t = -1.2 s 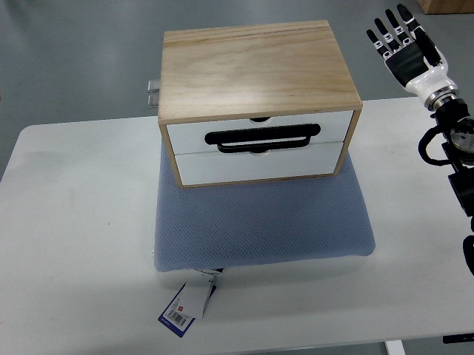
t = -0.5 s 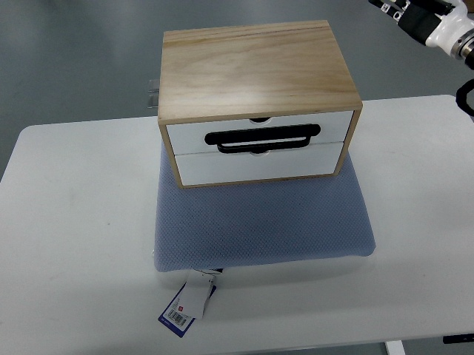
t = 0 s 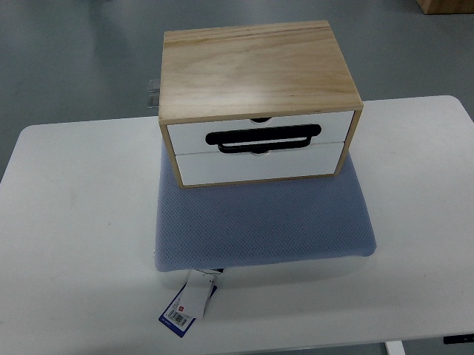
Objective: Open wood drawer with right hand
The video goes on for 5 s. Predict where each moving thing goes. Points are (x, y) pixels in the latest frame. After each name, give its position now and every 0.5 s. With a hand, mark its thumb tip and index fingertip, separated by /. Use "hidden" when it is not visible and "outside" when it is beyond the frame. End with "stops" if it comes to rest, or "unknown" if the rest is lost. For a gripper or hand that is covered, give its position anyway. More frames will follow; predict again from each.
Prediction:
white-fronted wooden drawer with black handle: (260, 132) (260, 132) (260, 132) (260, 132) (260, 132) (260, 139) (262, 148) (264, 158) stops
black and white robot hand: outside (186, 95)/(170, 28) (195, 149)/(183, 93) (238, 177)/(213, 128) (273, 182)/(245, 137) (278, 195)/(246, 153) (285, 213)/(247, 172) (297, 234)/(249, 195) (296, 189)/(241, 142) (288, 119)/(228, 61) outside

